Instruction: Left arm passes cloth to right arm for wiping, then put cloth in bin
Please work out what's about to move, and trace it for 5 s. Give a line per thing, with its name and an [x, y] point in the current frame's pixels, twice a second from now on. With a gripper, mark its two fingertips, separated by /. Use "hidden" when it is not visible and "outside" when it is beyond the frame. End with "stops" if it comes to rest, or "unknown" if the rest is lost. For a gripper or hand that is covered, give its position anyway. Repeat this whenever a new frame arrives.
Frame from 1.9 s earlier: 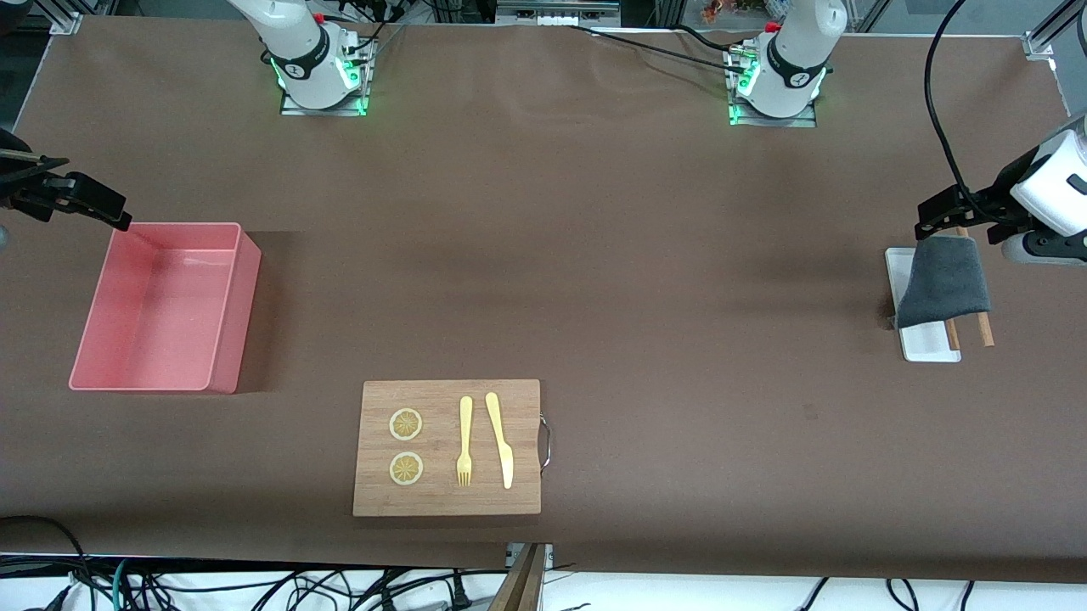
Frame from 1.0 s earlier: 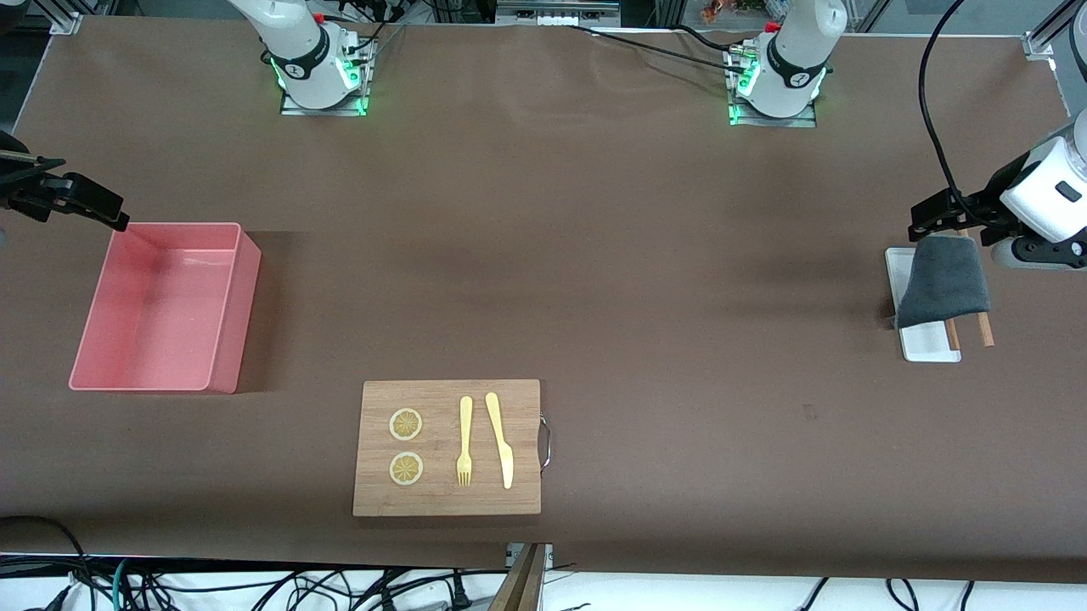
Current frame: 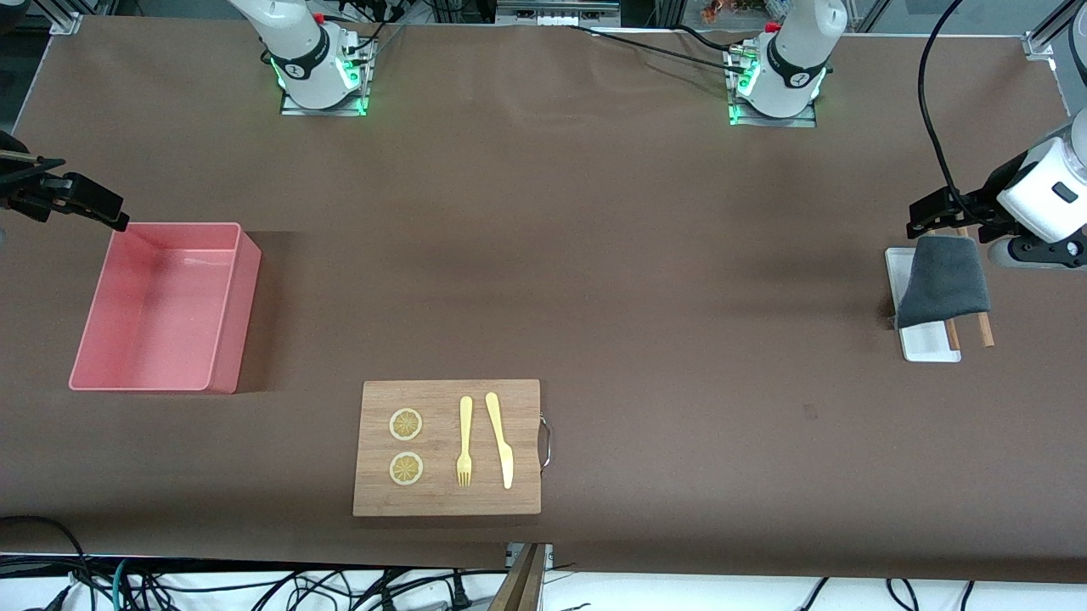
robot's left gripper: [911, 232]/[977, 235] [913, 226]/[979, 229] [915, 225]/[980, 227] [906, 235]/[970, 235] [904, 288]/[966, 291] [895, 303]/[951, 303] [890, 310]/[941, 308] [886, 309]/[935, 306] [886, 311]/[931, 310] [891, 310]/[936, 312] [880, 320]/[924, 336]

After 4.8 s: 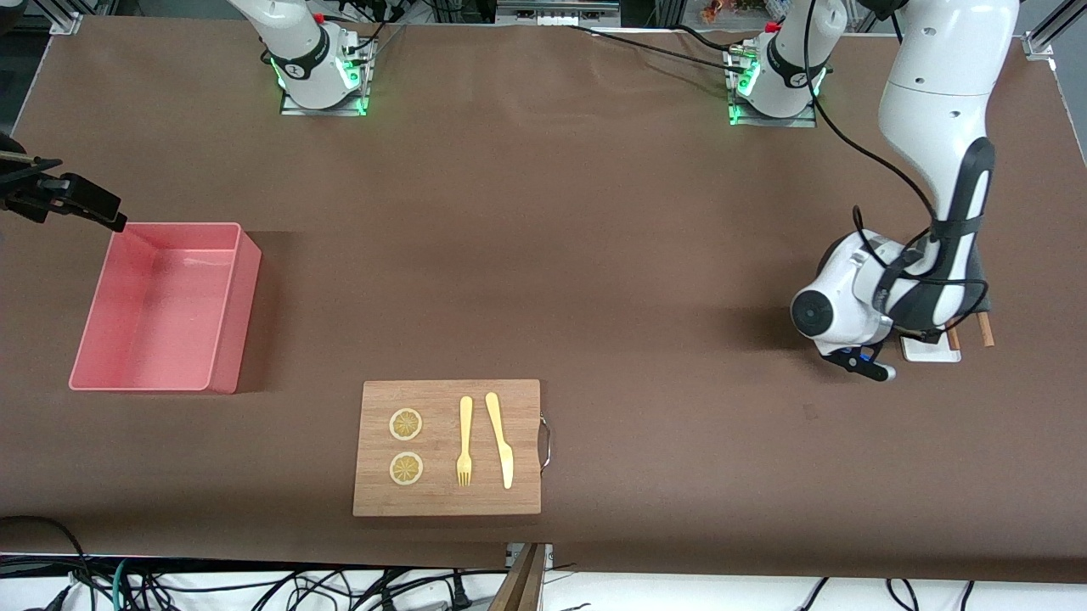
grey and pink cloth: [944, 282] [944, 282] [944, 282] [944, 282] [944, 282] [943, 283] hidden [725, 280] [629, 296] [524, 314] [520, 322]
robot's left gripper: [888, 316]/[932, 330] [889, 325]/[927, 346] [896, 319]/[926, 340] [893, 312]/[916, 332] [905, 318]/[906, 319] [894, 332]/[895, 333] [835, 307]/[836, 308] [726, 282]/[728, 283] [626, 296]/[627, 296] [527, 306]/[528, 306] [508, 306]/[509, 306]
robot's right gripper: [47, 216]/[119, 225] [47, 216]/[119, 225] [55, 222]/[126, 231] [54, 223]/[125, 232] [57, 227]/[129, 231] [63, 231]/[134, 233] [102, 234]/[164, 239] [199, 261]/[248, 279] [291, 285]/[331, 313] [372, 288]/[407, 323] [407, 282]/[438, 321]

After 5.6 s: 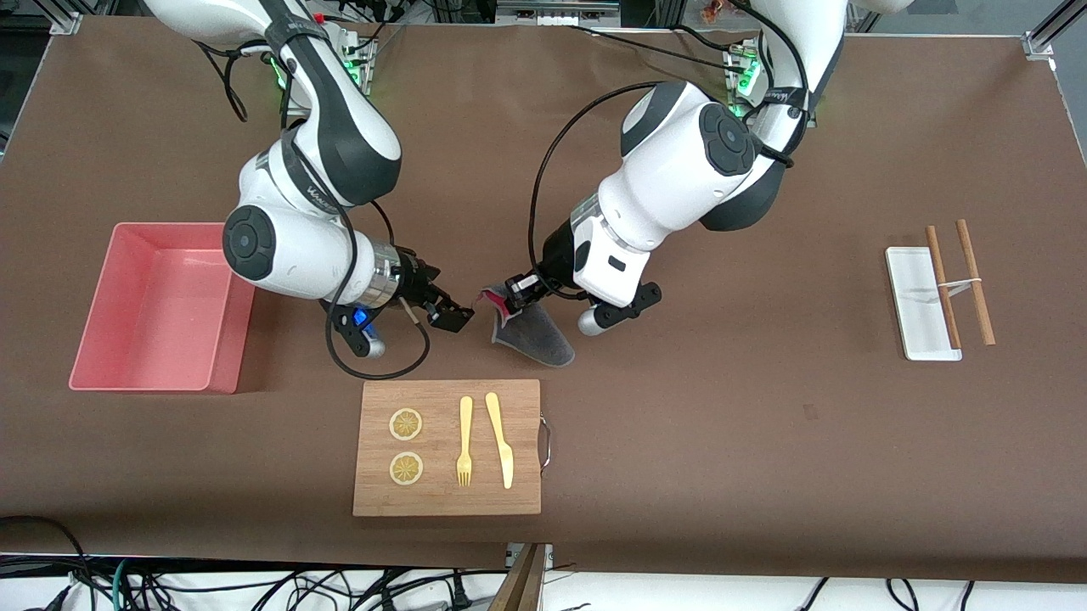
grey and pink cloth: [530, 331] [533, 329] [534, 326] [533, 328] [534, 327] [516, 326] [448, 318] [502, 320] [481, 314] [434, 310] [366, 309]
robot's left gripper: [508, 306]/[509, 306] [508, 306]/[509, 306] [508, 307]/[510, 306] [509, 307]/[510, 306] [510, 308]/[511, 308] [509, 311]/[516, 308] [523, 310]/[562, 292] [658, 291]/[711, 266] [790, 301]/[853, 289] [884, 279]/[955, 286] [902, 272]/[969, 277]
robot's right gripper: [436, 277]/[467, 315] [436, 280]/[467, 318] [444, 277]/[476, 315] [463, 282]/[483, 304] [473, 293]/[474, 294] [469, 296]/[469, 297] [458, 300]/[459, 301] [497, 275]/[498, 276] [453, 281]/[454, 281] [363, 291]/[363, 291] [281, 298]/[282, 298]

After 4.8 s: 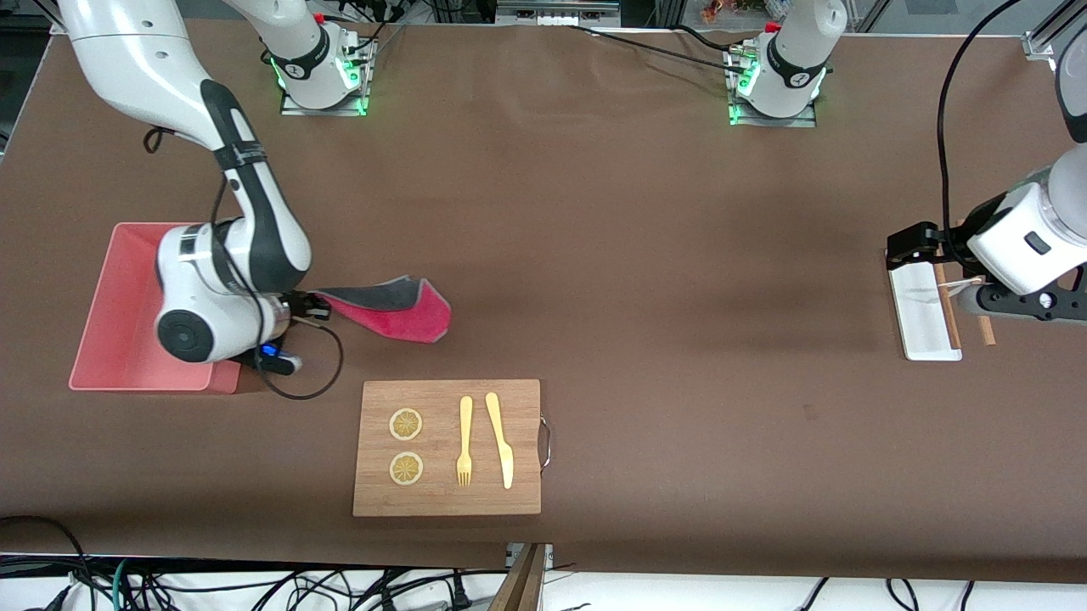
grey and pink cloth: [392, 309] [335, 309] [357, 310] [406, 308] [461, 304] [428, 307] [395, 309] [350, 306] [258, 285] [183, 260] [105, 251]
robot's left gripper: [891, 261]/[961, 268] [891, 250]/[957, 256] [886, 236]/[953, 241] [889, 238]/[957, 242] [889, 238]/[956, 243] [886, 238]/[954, 243] [887, 238]/[954, 242] [886, 238]/[954, 242] [880, 238]/[947, 243] [856, 250]/[922, 258] [825, 259]/[890, 271]
robot's right gripper: [315, 296]/[315, 296] [251, 301]/[252, 301] [314, 310]/[315, 310] [410, 310]/[411, 310] [474, 296]/[474, 296] [411, 300]/[411, 301] [344, 311]/[345, 311] [276, 305]/[277, 305] [215, 262]/[216, 262] [103, 225]/[104, 225] [47, 222]/[48, 222]

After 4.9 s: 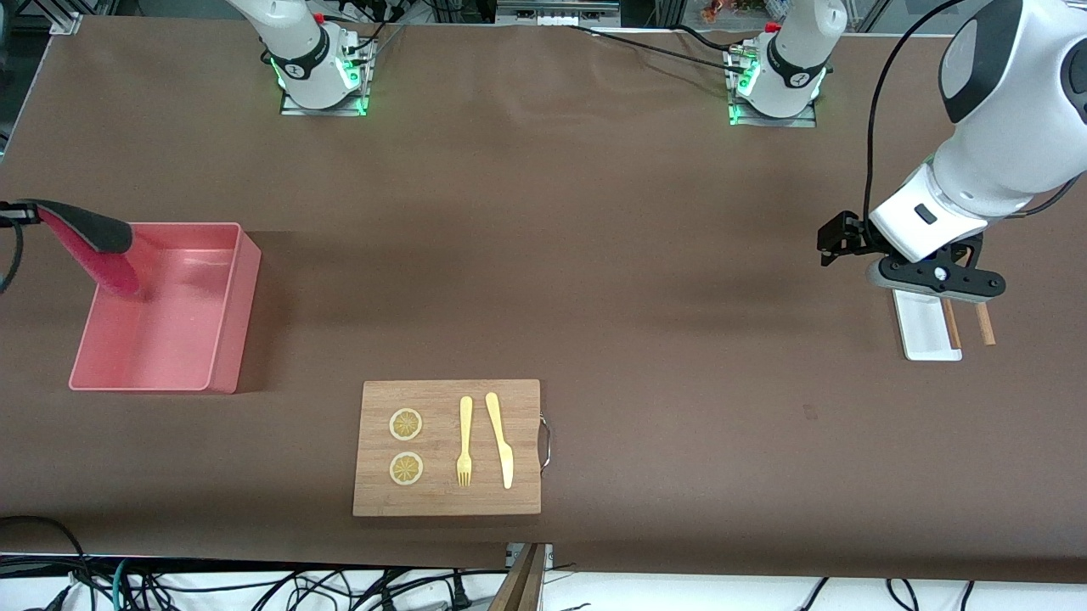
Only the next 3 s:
grey and pink cloth: [95, 244] [156, 281] [188, 300] stops
robot's left gripper: [826, 259]/[892, 271] [825, 260]/[891, 271] [825, 260]/[891, 271] [825, 260]/[891, 271] [816, 258]/[882, 270] [811, 244]/[877, 248] [809, 240]/[876, 244]
robot's right gripper: [39, 213]/[40, 213] [112, 267]/[113, 267] [156, 307]/[157, 307] [172, 318]/[177, 318] [97, 285]/[140, 286] [53, 235]/[118, 230] [6, 212]/[84, 207]

